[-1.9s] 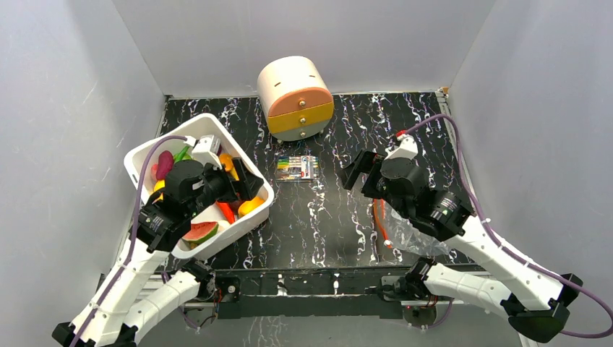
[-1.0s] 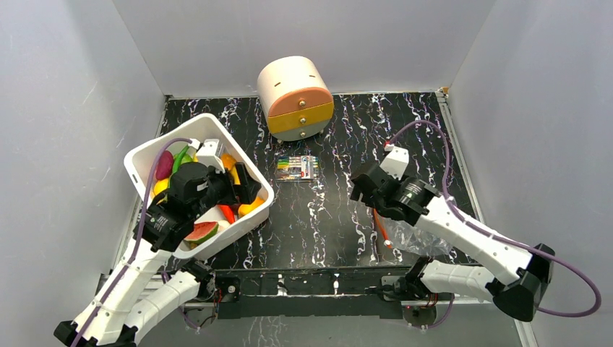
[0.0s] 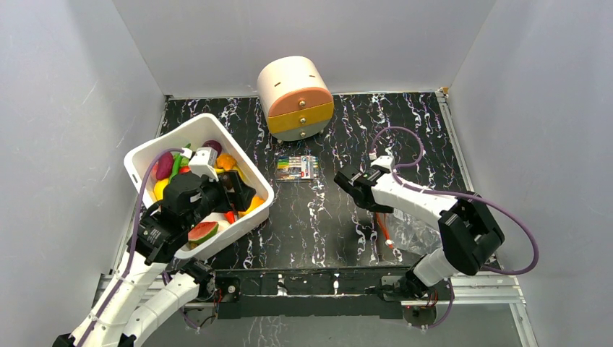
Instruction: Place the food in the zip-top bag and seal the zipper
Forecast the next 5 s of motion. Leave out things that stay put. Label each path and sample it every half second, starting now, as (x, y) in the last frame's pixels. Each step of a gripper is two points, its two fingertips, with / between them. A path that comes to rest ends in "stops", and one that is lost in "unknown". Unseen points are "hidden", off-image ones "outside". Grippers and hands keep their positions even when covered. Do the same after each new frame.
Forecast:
clear zip-top bag with orange zipper: (410, 226) (391, 216) (372, 205) (348, 202) (325, 206) (324, 206) (326, 206) (337, 203) (328, 205) (325, 201) (326, 199)
robot's left gripper: (228, 189)/(255, 190) (227, 192)/(254, 193) (233, 193)/(259, 195) (252, 189)/(275, 191) (272, 186)/(287, 185) (284, 187)/(299, 184) (286, 185)/(299, 182) (289, 189)/(289, 189) (291, 187)/(305, 185) (298, 190)/(298, 190) (289, 187)/(292, 187)
robot's right gripper: (384, 206)/(390, 207) (386, 206)/(389, 206) (374, 187)/(374, 187) (345, 184)/(345, 184) (319, 191)/(319, 191) (310, 194)/(310, 194) (309, 193)/(309, 193) (323, 191)/(323, 191) (321, 191)/(321, 191) (321, 191)/(321, 191) (346, 184)/(346, 184)

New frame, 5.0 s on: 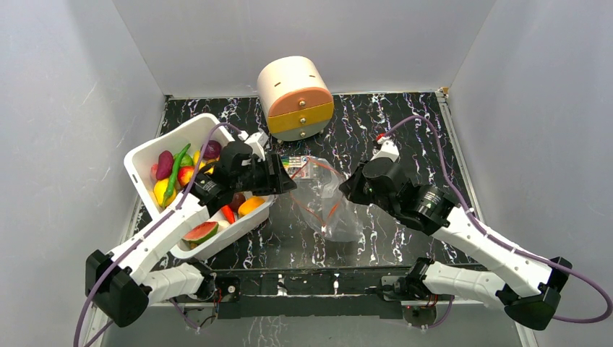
dark purple round fruit: hidden hidden (224, 181) (224, 181) (224, 181) (224, 181) (223, 169) (243, 162) (271, 160) (290, 169) (297, 179)
robot's left gripper: (281, 187)/(296, 186) (250, 170)/(277, 167) (212, 174)/(234, 164) (207, 182)/(228, 171) (217, 185)/(232, 177) (218, 186)/(231, 179) (220, 172)/(233, 164) (241, 167)/(251, 161) (271, 166)/(277, 161) (292, 177)/(299, 172) (290, 185)/(299, 180)
robot's right gripper: (342, 186)/(342, 186) (340, 187)/(340, 187) (342, 188)/(342, 188) (340, 190)/(340, 190) (340, 190)/(340, 190) (342, 191)/(342, 191) (338, 190)/(338, 190) (326, 188)/(326, 188) (317, 184)/(317, 184) (314, 182)/(314, 182) (313, 180)/(313, 180)

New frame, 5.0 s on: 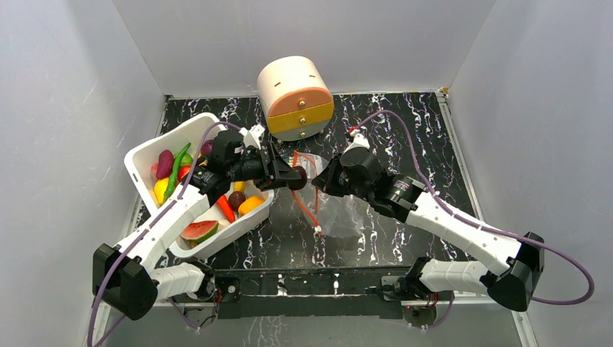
dark purple round fruit: (296, 177) (305, 196) (331, 215) stops
red and yellow apple: (189, 177) (189, 177) (189, 177) hidden (189, 177) (189, 177) (189, 177) (192, 176) (195, 174) (199, 172) (230, 166)
long green chili pepper: (175, 172) (175, 172) (175, 172) (175, 172) hidden hidden hidden hidden hidden (188, 178) hidden
robot's left gripper: (291, 183)/(300, 178) (289, 188)/(304, 180) (283, 180)/(300, 175) (244, 164)/(265, 158) (199, 166)/(223, 153) (176, 175)/(198, 161) (180, 183)/(200, 170) (184, 186)/(200, 176) (183, 183)/(199, 173) (197, 178)/(214, 168) (238, 170)/(252, 164)
robot's right gripper: (314, 181)/(314, 181) (312, 180)/(312, 180) (315, 183)/(315, 183) (326, 186)/(326, 186) (334, 187)/(334, 187) (333, 189)/(333, 189) (333, 190)/(333, 190) (335, 189)/(335, 189) (337, 189)/(337, 189) (337, 190)/(337, 190) (330, 187)/(330, 187)

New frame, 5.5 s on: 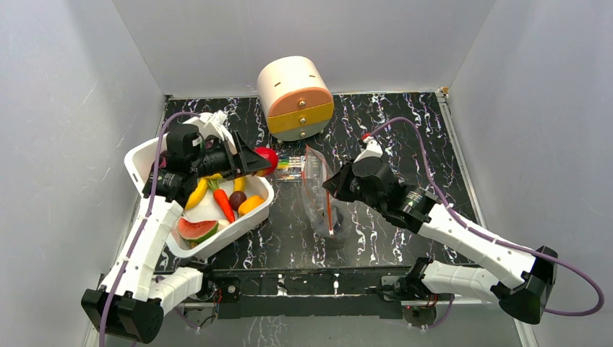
clear zip-top bag with orange zipper: (326, 197) (313, 194) (319, 195) (318, 198) (316, 198) (317, 196) (320, 196) stops
dark purple round fruit: (332, 219) (313, 215) (324, 216) (328, 221) (329, 222) (329, 220) (328, 221) stops
red and yellow apple: (264, 161) (293, 168) (308, 174) (310, 188) (314, 205) (318, 214) stops
robot's left gripper: (259, 168)/(270, 164) (288, 176)/(296, 174) (303, 181)/(311, 180) (299, 190)/(312, 188) (295, 185)/(313, 184) (271, 168)/(291, 166) (232, 160)/(250, 155) (212, 163)/(227, 155) (197, 171)/(209, 162) (198, 174)/(208, 166) (202, 174)/(208, 169)

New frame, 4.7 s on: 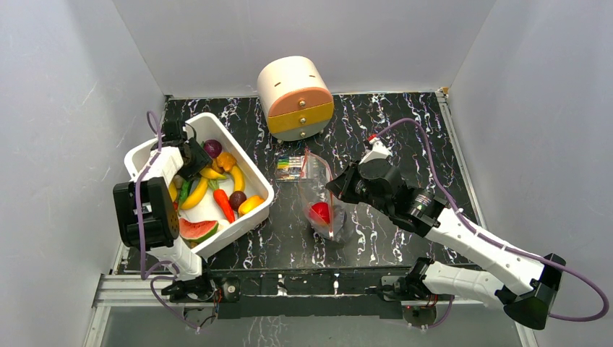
clear zip-top bag with orange zipper: (324, 197) (324, 197) (323, 196) (320, 192) (318, 190) (316, 186) (313, 183) (308, 186) (307, 192) stops
dark purple round fruit: (326, 223) (326, 223) (325, 223) (324, 219) (321, 215) (321, 211) (324, 205) (325, 203) (321, 207) stops
red and yellow apple: (321, 214) (321, 214) (321, 213) (320, 209) (317, 206) (315, 203) (313, 199) (310, 200) (305, 206) (306, 208) (312, 207)
yellow banana: (206, 169) (206, 167) (210, 163) (224, 150) (247, 144) (271, 157) (283, 176) (288, 184) (300, 198) (299, 198) (305, 198)
robot's left gripper: (199, 176)/(210, 167) (202, 174)/(208, 169) (202, 175)/(208, 169) (201, 165)/(207, 160) (223, 154)/(228, 150) (255, 161)/(259, 159) (273, 177)/(276, 175) (280, 189)/(284, 187) (282, 192)/(288, 188) (282, 188)/(294, 180) (274, 173)/(287, 169)
robot's right gripper: (328, 185)/(328, 185) (329, 184)/(329, 184) (329, 185)/(329, 185) (329, 181)/(329, 181) (327, 176)/(327, 176) (325, 173)/(325, 173) (325, 170)/(325, 170) (320, 162)/(320, 162) (307, 174)/(307, 174) (307, 178)/(307, 178) (315, 175)/(315, 175)

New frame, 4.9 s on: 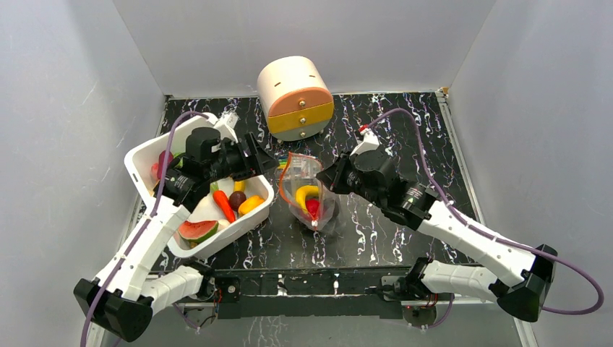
red and yellow apple: (311, 207) (316, 208) (318, 208) stops
lumpy orange food piece: hidden (226, 162) (226, 162) (226, 162) (226, 162) (226, 162) (224, 161) (218, 160) (217, 153) (238, 154) (269, 154)
robot's left gripper: (262, 168)/(278, 163) (231, 162)/(243, 155) (215, 167)/(222, 158) (218, 168)/(223, 158) (222, 173)/(226, 162) (225, 168)/(227, 163) (226, 167)/(226, 165) (216, 163)/(217, 162) (215, 157)/(216, 156) (249, 159)/(250, 159) (272, 165)/(272, 165)

